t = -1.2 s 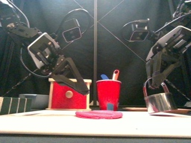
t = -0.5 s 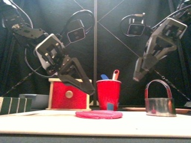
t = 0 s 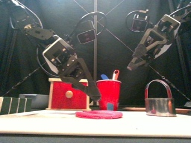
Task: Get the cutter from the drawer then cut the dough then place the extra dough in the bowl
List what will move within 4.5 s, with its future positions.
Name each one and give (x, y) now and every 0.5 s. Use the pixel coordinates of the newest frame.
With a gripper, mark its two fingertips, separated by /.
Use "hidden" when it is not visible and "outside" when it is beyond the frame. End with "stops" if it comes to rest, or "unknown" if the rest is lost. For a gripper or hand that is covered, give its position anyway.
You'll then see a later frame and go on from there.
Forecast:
pink dough ring: (99, 114) (99, 114) (98, 114) (98, 115) (96, 85) (74, 67) (51, 63) (41, 79) (38, 90) (38, 90)
robot's left gripper: (108, 93)/(107, 92) (110, 106)/(107, 110) (111, 109)/(107, 113) (111, 110)/(107, 113) (113, 62)/(109, 59) (85, 57)/(82, 55) (53, 54)/(52, 52) (45, 73)/(46, 73) (42, 83)/(41, 84) (42, 83)/(42, 84)
robot's right gripper: (133, 54)/(128, 67) (134, 56)/(129, 69) (134, 56)/(129, 69) (134, 58)/(129, 70) (135, 62)/(130, 74) (136, 67)/(131, 78) (136, 70)/(131, 81) (128, 67)/(124, 78) (128, 68)/(124, 78) (128, 71)/(124, 80)

